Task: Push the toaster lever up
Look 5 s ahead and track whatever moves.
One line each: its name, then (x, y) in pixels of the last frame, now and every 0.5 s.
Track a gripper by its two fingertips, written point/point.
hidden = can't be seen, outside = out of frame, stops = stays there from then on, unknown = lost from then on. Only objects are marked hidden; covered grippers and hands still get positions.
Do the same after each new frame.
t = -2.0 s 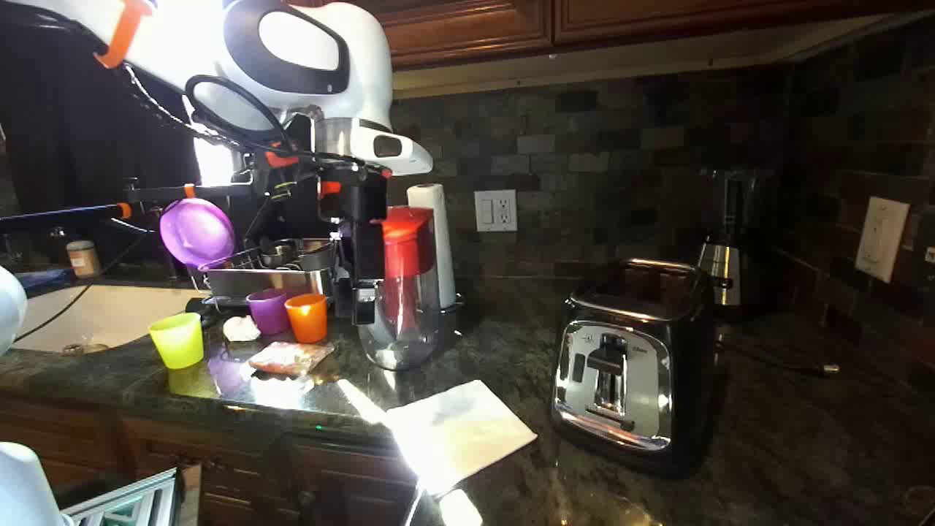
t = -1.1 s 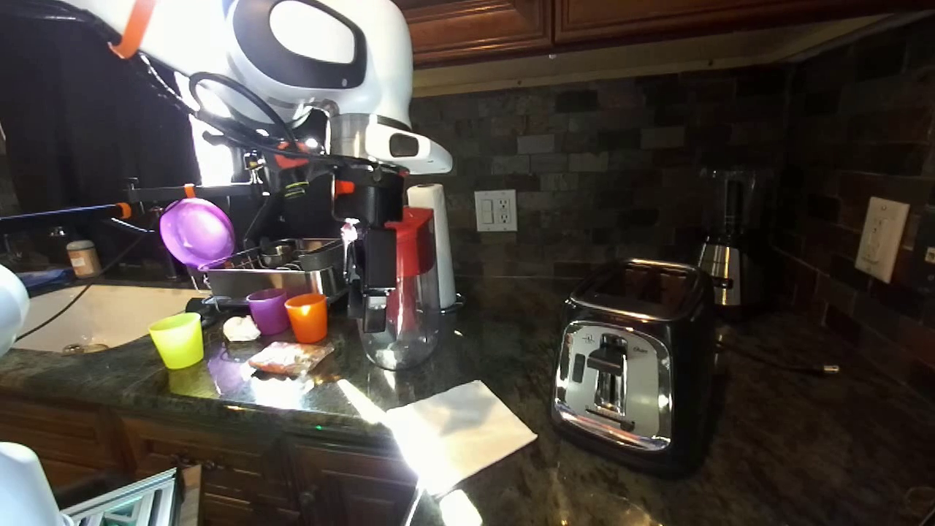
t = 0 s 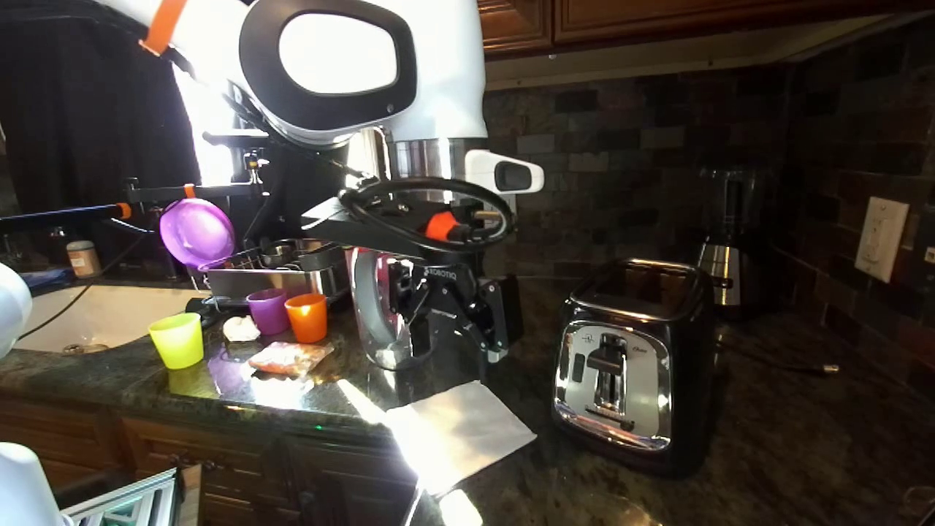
gripper: (488, 380)/(424, 355) (500, 413)/(430, 382) (511, 405)/(439, 377) (562, 404)/(482, 379) (583, 445)/(492, 413) (607, 441)/(518, 414) (627, 430)/(539, 406) (632, 433)/(545, 408) (634, 435)/(547, 409) (641, 442)/(554, 415) (648, 448)/(562, 421)

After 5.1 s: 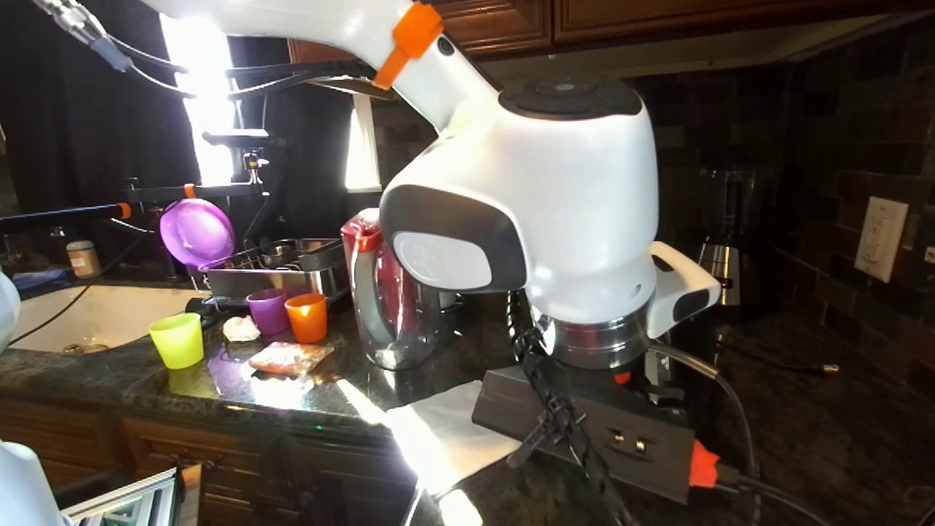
gripper: (648, 449)/(563, 422) (649, 455)/(565, 428) (650, 452)/(572, 426) (652, 448)/(574, 422) (646, 446)/(585, 427) (640, 445)/(589, 429) (640, 440)/(594, 426) (638, 438)/(603, 427) (634, 436)/(610, 429) stops

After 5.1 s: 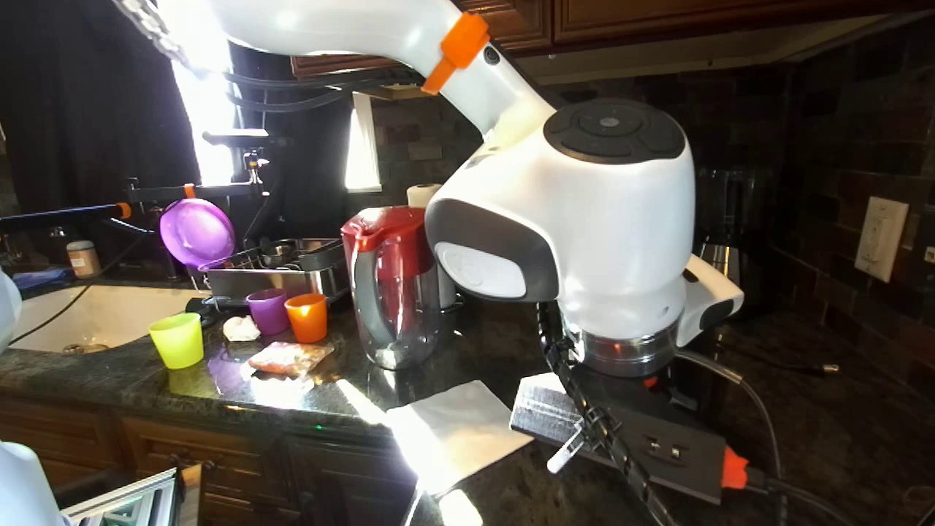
gripper: (629, 434)/(616, 431) (623, 433)/(610, 429) (611, 428)/(599, 425) (598, 424)/(587, 420) (590, 421)/(579, 417) (591, 423)/(564, 414) (594, 423)/(529, 403) (600, 419)/(527, 398) (607, 420)/(532, 401) (607, 414)/(531, 396) (611, 410)/(532, 393)

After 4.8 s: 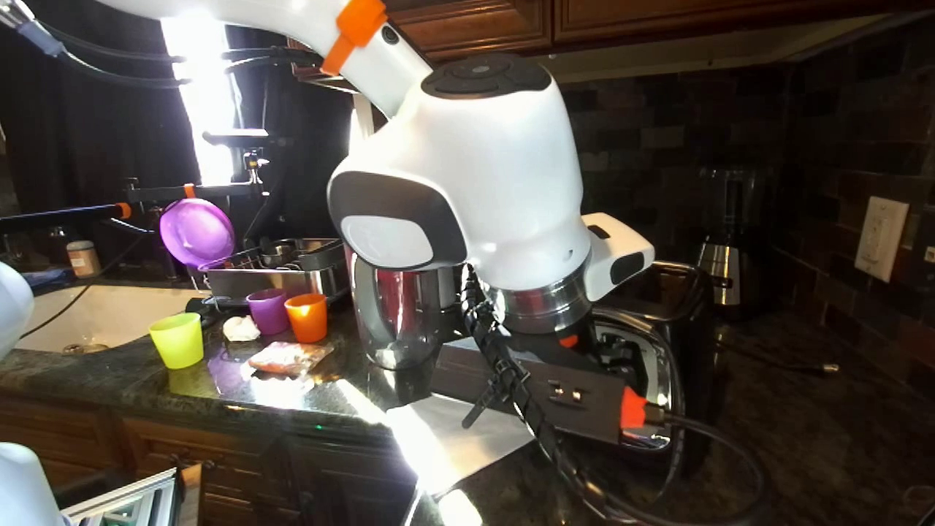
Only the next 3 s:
gripper: (610, 412)/(532, 394) (610, 409)/(530, 392) (605, 401)/(523, 385) (596, 393)/(512, 375) (597, 391)/(510, 370) (594, 383)/(507, 362) (594, 378)/(505, 358)

